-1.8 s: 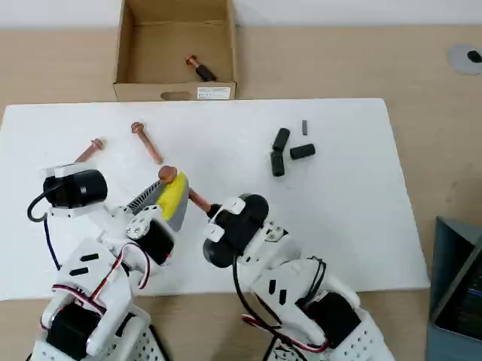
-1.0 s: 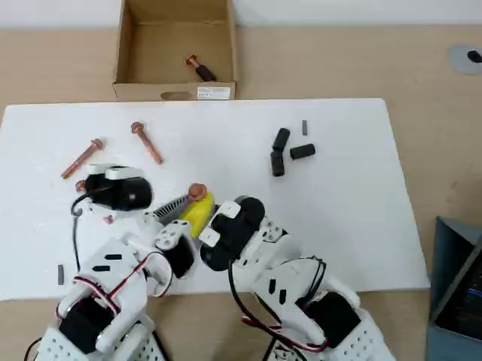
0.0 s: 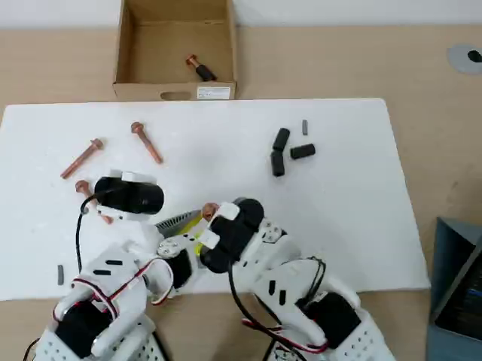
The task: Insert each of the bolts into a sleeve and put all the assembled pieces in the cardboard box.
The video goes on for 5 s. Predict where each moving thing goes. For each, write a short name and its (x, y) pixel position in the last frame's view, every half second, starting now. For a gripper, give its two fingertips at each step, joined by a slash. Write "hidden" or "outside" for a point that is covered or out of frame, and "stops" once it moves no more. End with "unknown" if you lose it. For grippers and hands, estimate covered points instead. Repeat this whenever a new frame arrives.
copper bolt: (218, 225) (238, 211) (258, 196) hidden hidden hidden hidden hidden hidden hidden hidden
copper bolt with black sleeve: (202, 70) (202, 70) (202, 70) (202, 70) (202, 70) (202, 70) hidden hidden hidden (218, 62) (218, 62)
left gripper: (203, 211)/(220, 223) (149, 202)/(163, 208) (96, 193)/(105, 192) (87, 225)/(96, 224) stops
right gripper: (210, 225)/(224, 213) (231, 214)/(245, 203) (252, 202)/(266, 193) (271, 169)/(286, 162) (222, 77)/(236, 68) (198, 71)/(210, 62) (191, 86)/(205, 73) (195, 85)/(217, 58) (215, 83)/(238, 60) (235, 82)/(258, 62) (264, 124)/(290, 110)

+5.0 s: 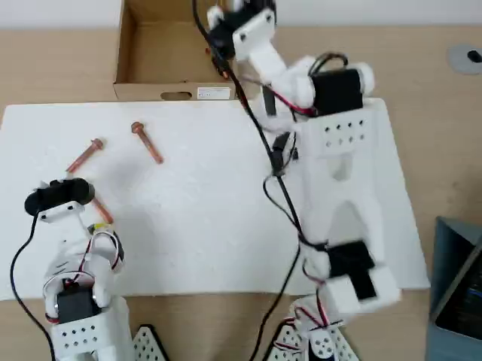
black sleeve: (277, 163) (277, 163) (277, 163) (277, 164) (278, 164) (278, 160) (277, 139) hidden (338, 175) (336, 194) (337, 200)
left gripper: (87, 225)/(96, 224) (87, 225)/(96, 224) (87, 225)/(96, 224) (87, 225)/(96, 224) (87, 225)/(96, 224) (87, 225)/(96, 224) (87, 225)/(96, 224) (87, 225)/(96, 224) (78, 214)/(88, 211) (87, 188)/(98, 184) (94, 203)/(83, 211)
right gripper: (264, 124)/(290, 110) (263, 172)/(290, 159) (264, 169)/(291, 159) (270, 168)/(293, 159) (271, 167)/(290, 161) (271, 163)/(287, 158) (270, 142)/(286, 137) (299, 135)/(316, 132) (330, 178)/(347, 176) (327, 196)/(345, 195) (328, 201)/(346, 201)

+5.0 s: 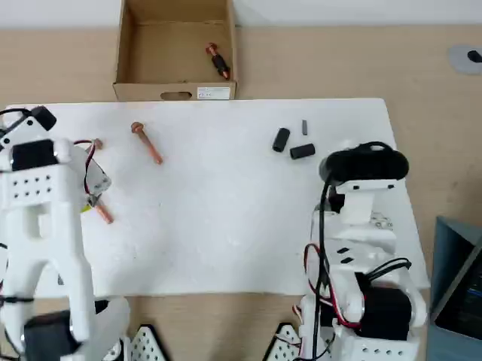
copper bolt: (94, 202) (94, 202) (94, 202) (94, 202) (93, 204) (92, 204) (93, 203) (92, 206) (106, 178) (109, 188) (112, 198)
left gripper: (94, 203)/(83, 211) (93, 190)/(74, 205) (100, 194)/(79, 211) (95, 197)/(73, 214) (97, 201)/(78, 215) (97, 199)/(78, 213) (95, 196)/(77, 209) (89, 199)/(78, 208) (101, 167)/(92, 174) (99, 179)/(100, 180) (98, 190)/(109, 185)
right gripper: (328, 201)/(346, 201) (329, 200)/(347, 200) (328, 199)/(346, 199) (328, 199)/(346, 199) (328, 199)/(346, 199) (327, 200)/(345, 200) (327, 200)/(345, 200) (327, 200)/(345, 200) (334, 201)/(352, 200) (303, 191)/(320, 188) (272, 182)/(289, 175)

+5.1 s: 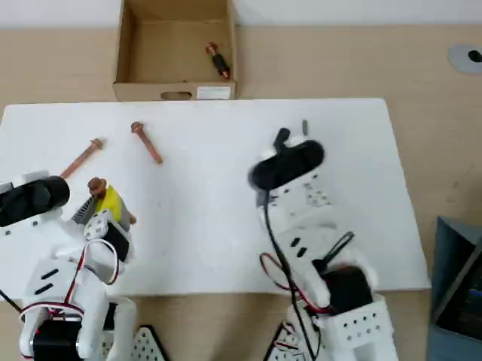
copper bolt: (112, 200) (138, 187) (152, 186) (162, 189) (172, 195) (180, 195) (183, 197) (187, 204) (195, 218) (201, 222) (200, 223)
black sleeve: hidden hidden (224, 192) (207, 213) (202, 219) stops
left gripper: (97, 193)/(111, 187) (122, 181)/(136, 175) (135, 179)/(151, 173) (144, 181)/(160, 175) (155, 184)/(170, 179) (163, 182)/(179, 177) (166, 184)/(182, 179) (171, 191)/(188, 187) (182, 206)/(199, 202) (187, 208)/(211, 209) (177, 196)/(207, 199)
right gripper: (266, 180)/(282, 173) (225, 191)/(240, 181) (214, 196)/(230, 184) (199, 219)/(214, 206) (194, 224)/(208, 210) stops

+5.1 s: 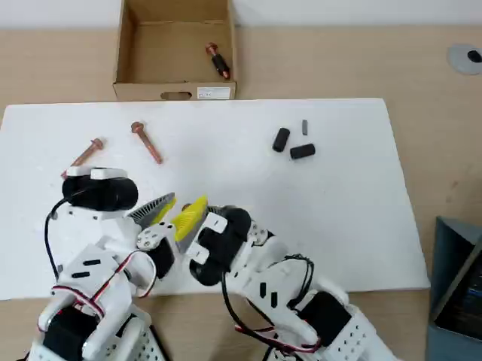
copper bolt: (200, 223) (221, 208) (243, 171) hidden hidden hidden hidden (181, 95) stops
black sleeve: (201, 223) (221, 206) hidden hidden hidden hidden hidden (184, 96) stops
left gripper: (174, 193)/(206, 196) (128, 184)/(139, 185) (102, 213)/(111, 211) (100, 222)/(109, 220) (101, 224)/(111, 222) stops
right gripper: (194, 226)/(208, 210) (210, 214)/(224, 201) (236, 178)/(250, 167) (224, 141)/(237, 130) (202, 105)/(214, 95) (189, 84)/(204, 69) (189, 82)/(212, 58) (208, 76)/(232, 52) (249, 71)/(274, 51) (293, 85)/(320, 73) (300, 133)/(329, 127)

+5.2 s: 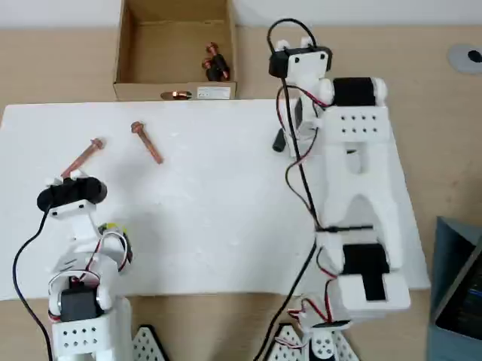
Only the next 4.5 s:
black sleeve: (281, 139) (281, 139) (280, 140) (279, 141) (276, 142) (273, 144) (280, 141) (291, 147) (304, 168) (318, 188)
left gripper: (102, 225)/(112, 223) (102, 225)/(112, 223) (102, 225)/(112, 223) (102, 225)/(112, 223) (102, 225)/(112, 223) (102, 225)/(112, 223) (102, 225)/(112, 223) (99, 219)/(109, 218) (92, 205)/(101, 204) (84, 191)/(93, 190)
right gripper: (293, 153)/(321, 148) (276, 145)/(303, 141) (272, 144)/(298, 140) (269, 143)/(294, 139) (266, 144)/(288, 140) (264, 145)/(281, 142) (271, 143)/(288, 140) (282, 149)/(299, 146) (296, 169)/(313, 167) (309, 189)/(327, 189)

